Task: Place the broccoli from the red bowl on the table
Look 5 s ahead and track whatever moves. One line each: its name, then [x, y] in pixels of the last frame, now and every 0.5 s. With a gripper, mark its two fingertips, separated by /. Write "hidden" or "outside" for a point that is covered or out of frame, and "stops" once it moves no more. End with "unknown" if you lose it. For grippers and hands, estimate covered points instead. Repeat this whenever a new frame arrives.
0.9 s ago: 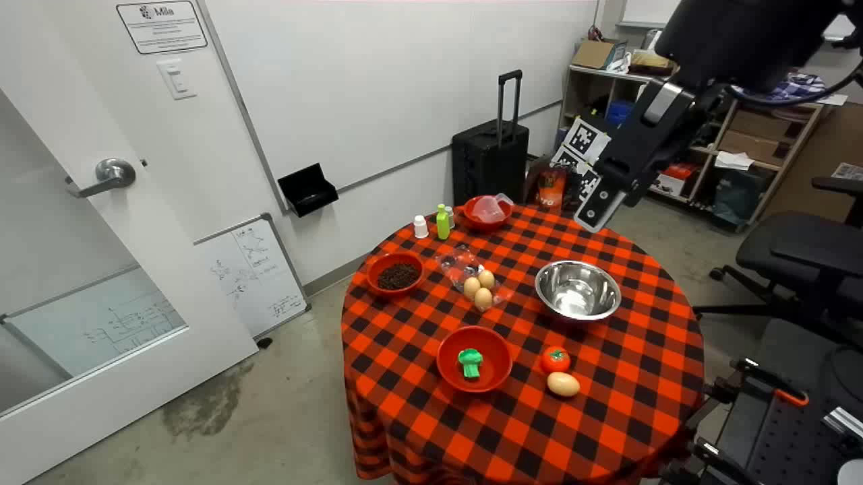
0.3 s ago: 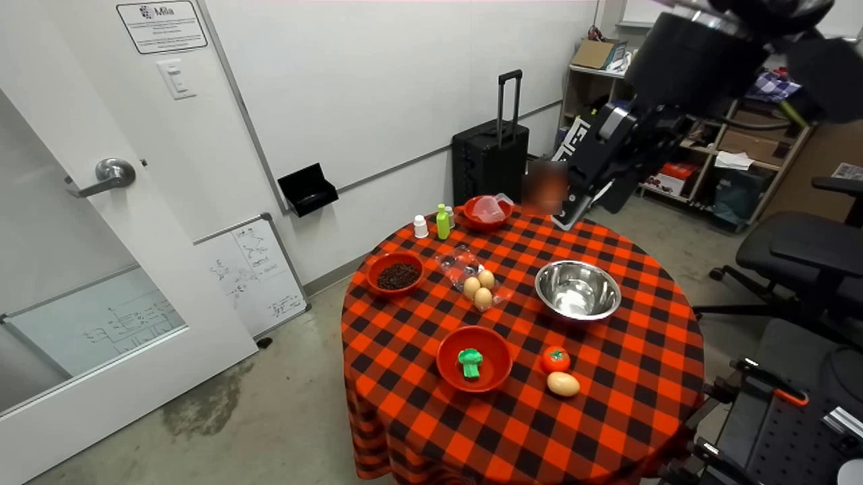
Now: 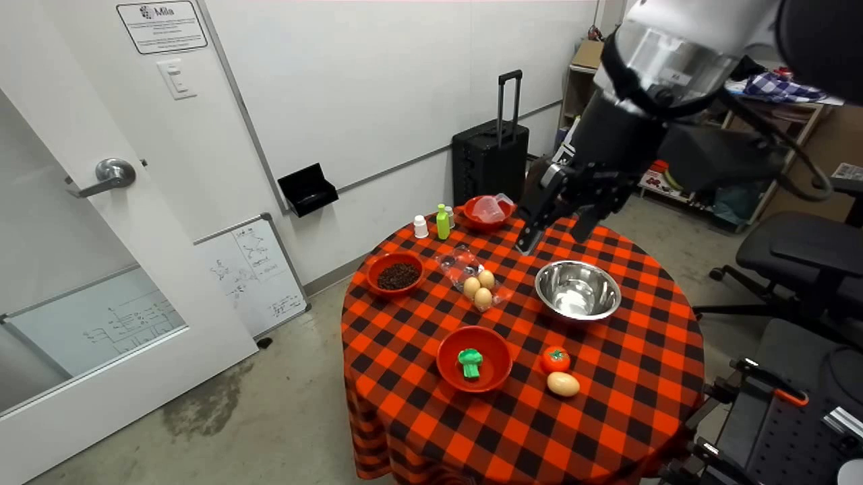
gripper: [573, 235]/[524, 246] [531, 300]/[479, 312] [497, 326]/[448, 333] [486, 336]/[441, 341] [489, 343]/[447, 345] [492, 357]/[452, 357] [496, 364]/[456, 364] [492, 369]/[458, 369] [476, 371]/[465, 371] [471, 365]/[460, 366] [457, 332]/[445, 331]

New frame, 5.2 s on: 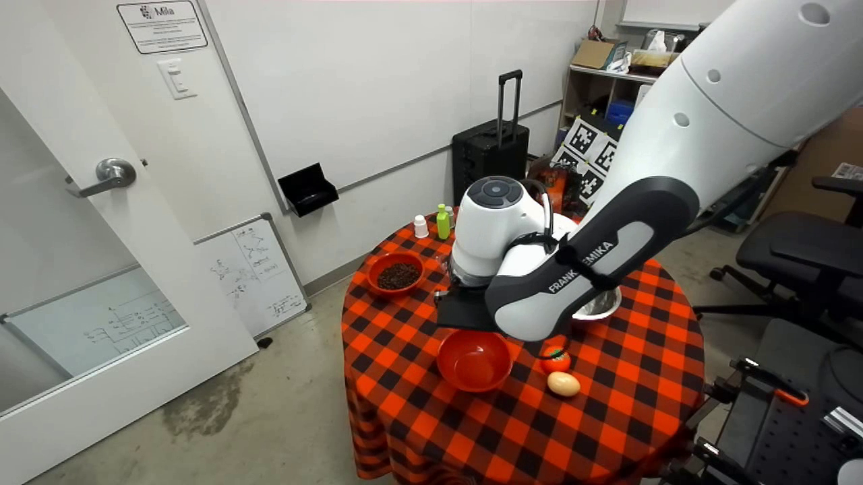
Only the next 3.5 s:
gripper: [468, 322]/[457, 321] [518, 314]/[507, 312] [542, 318]/[531, 315] [540, 340]/[529, 337] [541, 350]/[530, 347] [539, 347]/[520, 340] [542, 341]/[507, 326] [528, 321]/[493, 305]

